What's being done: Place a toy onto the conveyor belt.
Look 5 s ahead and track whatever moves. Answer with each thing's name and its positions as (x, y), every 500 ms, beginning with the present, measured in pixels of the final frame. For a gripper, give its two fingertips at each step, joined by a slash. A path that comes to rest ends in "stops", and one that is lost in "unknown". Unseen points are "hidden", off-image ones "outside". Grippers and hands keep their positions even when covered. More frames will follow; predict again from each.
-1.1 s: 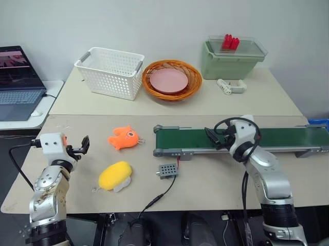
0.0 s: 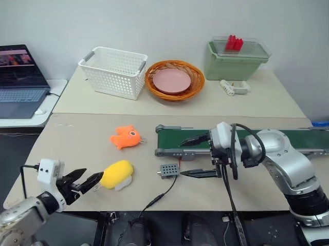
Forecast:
yellow plush toy: (117, 175) (117, 175) (117, 175) (118, 175) (120, 173) (127, 167) (127, 152) (132, 129) (145, 108) (172, 129) (179, 134)
left gripper: (86, 169)/(103, 172) (94, 181)/(104, 184) (102, 195)/(106, 192) (112, 187)/(115, 183) (110, 172)/(111, 165) (118, 164)/(120, 158) (117, 153)/(119, 148) (125, 130)/(128, 127) (143, 107)/(147, 109) (170, 129)/(172, 133) (176, 130)/(176, 140)
right gripper: (179, 145)/(180, 173) (182, 147)/(182, 173) (187, 147)/(187, 172) (188, 145)/(187, 171) (190, 143)/(189, 168) (191, 141)/(189, 166) (191, 141)/(189, 166) (191, 140)/(188, 164) (190, 138)/(186, 161) (193, 136)/(187, 160) (198, 134)/(193, 158)

